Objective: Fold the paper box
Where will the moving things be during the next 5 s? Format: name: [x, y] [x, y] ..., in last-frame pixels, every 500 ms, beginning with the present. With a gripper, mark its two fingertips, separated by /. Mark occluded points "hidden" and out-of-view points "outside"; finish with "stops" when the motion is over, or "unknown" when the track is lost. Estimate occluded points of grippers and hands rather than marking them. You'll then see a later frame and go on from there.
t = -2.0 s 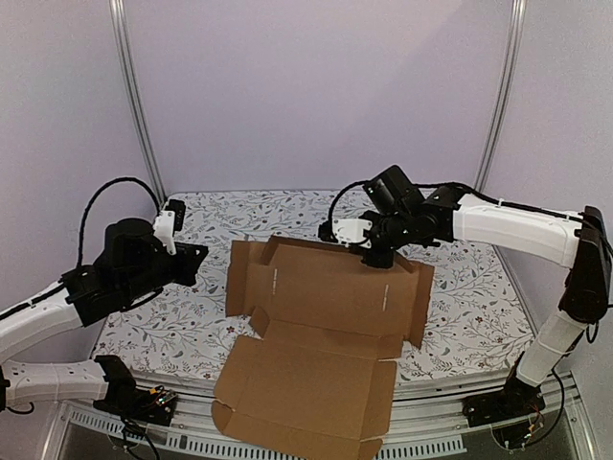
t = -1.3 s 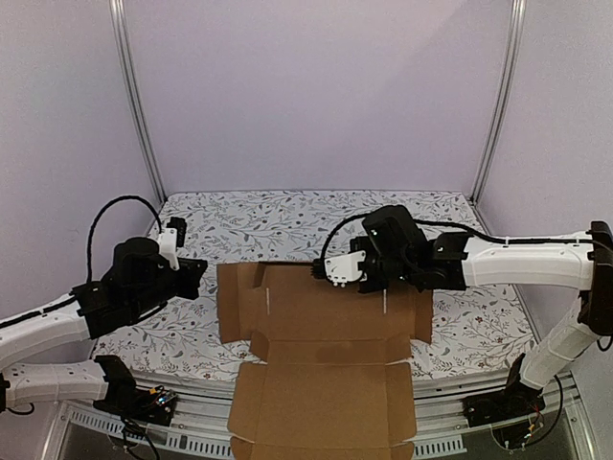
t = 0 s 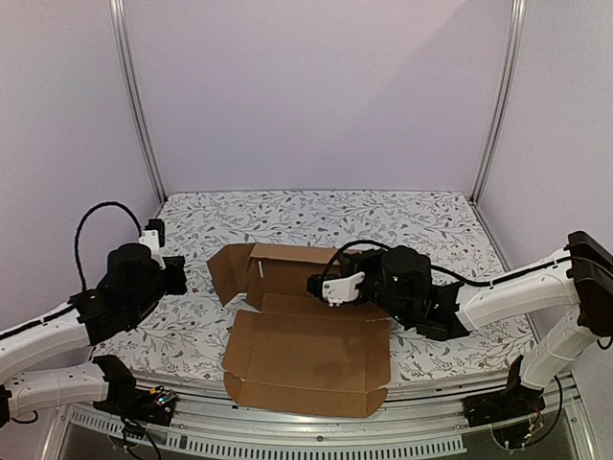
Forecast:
robot's left gripper: [182, 259]/[182, 259] [206, 264]/[206, 264] [228, 261]/[228, 261] [228, 265]/[228, 265] [215, 275]/[216, 275] [223, 282]/[224, 282] [229, 282]/[229, 282] [237, 278]/[237, 278] [245, 274]/[245, 274] [241, 271]/[242, 271] [230, 270]/[240, 273]

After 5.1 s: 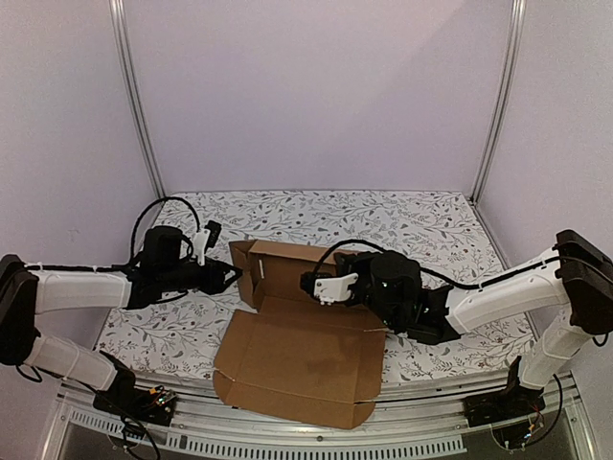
brown cardboard box: [309, 329] [309, 330] [318, 336] [326, 339] [329, 341] [330, 342] [328, 343] [326, 344] [324, 344] [321, 343] [316, 341]
robot's left gripper: [230, 269]/[241, 273] [230, 265]/[241, 271] [239, 268]/[246, 275] [248, 278]/[251, 283] [252, 281]/[253, 285] [258, 287]/[259, 292] [265, 293]/[267, 300] [267, 284]/[275, 293] [267, 285]/[278, 295] [265, 281]/[278, 291] [271, 280]/[275, 282]
robot's right gripper: [335, 256]/[335, 256] [336, 259]/[336, 259] [348, 262]/[348, 262] [359, 265]/[359, 265] [360, 268]/[360, 268] [360, 266]/[360, 266] [359, 266]/[359, 266] [356, 270]/[356, 270] [352, 275]/[352, 275] [348, 280]/[348, 280] [345, 279]/[345, 279]

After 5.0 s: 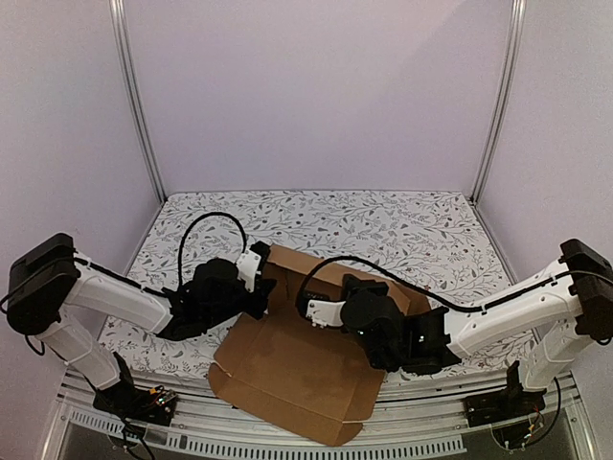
brown cardboard box: [315, 341] [319, 344] [324, 350] [330, 358] stops
robot's left gripper: [271, 280]/[275, 282] [274, 277]/[275, 277] [290, 277]/[291, 278] [305, 286]/[306, 287] [310, 287]/[311, 288] [308, 288]/[309, 289] [304, 287]/[311, 294] [305, 283]/[313, 291] [304, 292]/[310, 299] [306, 294]/[312, 300] [312, 286]/[316, 290]
robot's right gripper: [345, 279]/[345, 279] [338, 287]/[341, 278] [309, 309]/[319, 271] [325, 251]/[337, 233] [322, 250]/[322, 250] [311, 256]/[311, 256] [304, 257]/[304, 257] [305, 257]/[305, 257] stops

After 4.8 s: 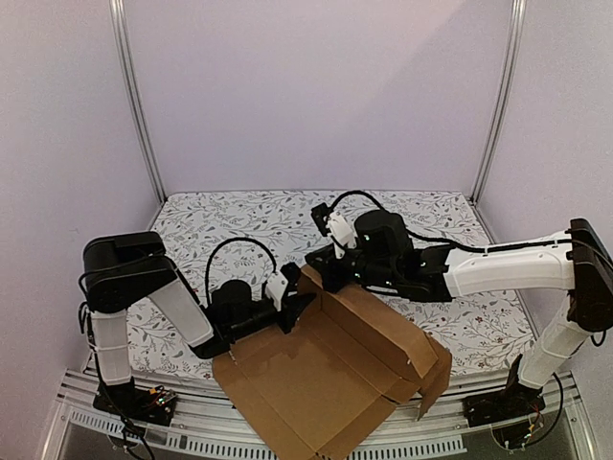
brown cardboard box: [330, 362] [330, 363] [329, 363] [329, 363] [327, 363] [326, 364] [329, 364] [328, 362] [325, 355] [319, 329] [310, 310]
robot's left gripper: [310, 288]/[315, 294] [314, 287]/[315, 288] [315, 287]/[315, 288] [315, 287]/[316, 287] [313, 285]/[317, 289] [311, 283]/[318, 291] [310, 284]/[317, 292] [315, 287]/[316, 288] [309, 283]/[310, 284] [280, 255]/[281, 256] [257, 253]/[258, 253]
robot's right gripper: [308, 259]/[308, 259] [309, 260]/[309, 260] [310, 258]/[310, 258] [307, 253]/[307, 253] [296, 261]/[296, 261] [296, 262]/[296, 262] [303, 265]/[303, 265] [303, 265]/[303, 265] [306, 268]/[318, 260] [340, 252]/[363, 238] [375, 236]/[394, 227]

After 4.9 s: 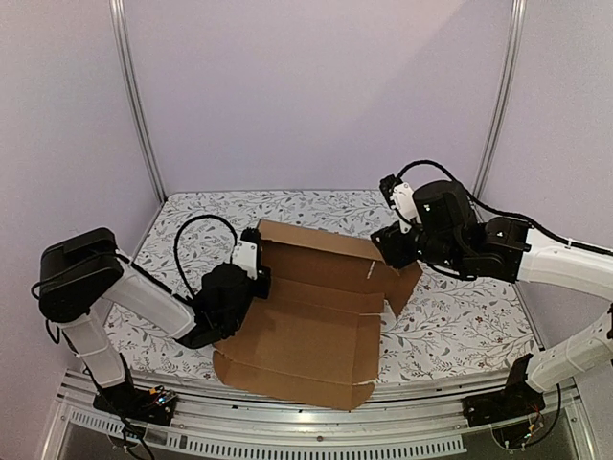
brown cardboard box: [310, 310] [310, 310] [310, 310] [311, 310] [317, 308] [321, 309] [319, 310] [317, 300] [313, 287] [309, 275] [308, 272]
robot's left gripper: [257, 253]/[258, 253] [251, 261]/[252, 261] [250, 264]/[251, 264] [251, 264]/[252, 264] [253, 265]/[254, 265] [254, 266]/[255, 266] [251, 266]/[252, 266] [246, 263]/[247, 263] [250, 250]/[250, 249] [255, 245]/[256, 245] [258, 244]/[259, 244]
robot's right gripper: [374, 237]/[394, 227] [393, 232]/[393, 232] [379, 241]/[379, 241] [359, 239]/[359, 239] [346, 225]/[346, 225] [339, 227]/[339, 227] [351, 241]/[351, 241] [386, 246]/[386, 246] [412, 258]/[412, 258] [397, 244]/[397, 244] [379, 230]/[379, 230]

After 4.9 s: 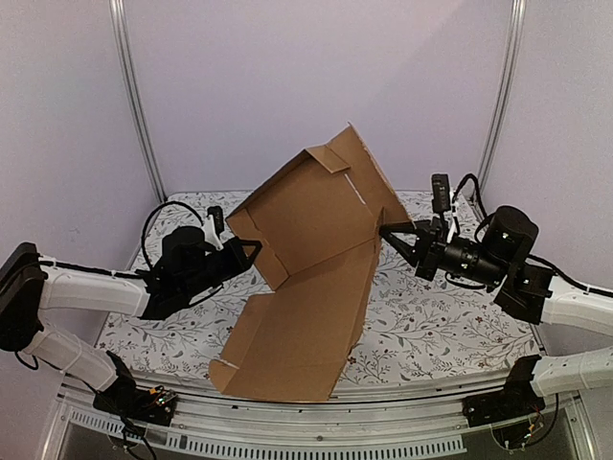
brown cardboard box: [306, 271] [314, 279] [308, 275] [302, 271] [294, 270] [287, 270] [279, 269] [277, 270] [277, 271] [276, 263] [272, 243]
robot's left gripper: [258, 244]/[259, 244] [256, 243]/[257, 243] [256, 244]/[257, 243] [251, 238]/[251, 237] [222, 237]/[222, 236] [211, 238]/[212, 238] [205, 237]/[206, 236] [204, 239]/[205, 239] [205, 240]/[206, 240] [206, 235]/[207, 234] [208, 223]/[209, 223]
robot's right gripper: [381, 230]/[381, 230] [370, 247]/[370, 247] [386, 268]/[386, 268] [399, 263]/[399, 263] [405, 242]/[405, 242] [370, 263]/[376, 255] [347, 272]/[360, 268] [339, 283]/[347, 282] [344, 287]/[344, 287] [340, 286]/[340, 286] [320, 266]/[320, 266]

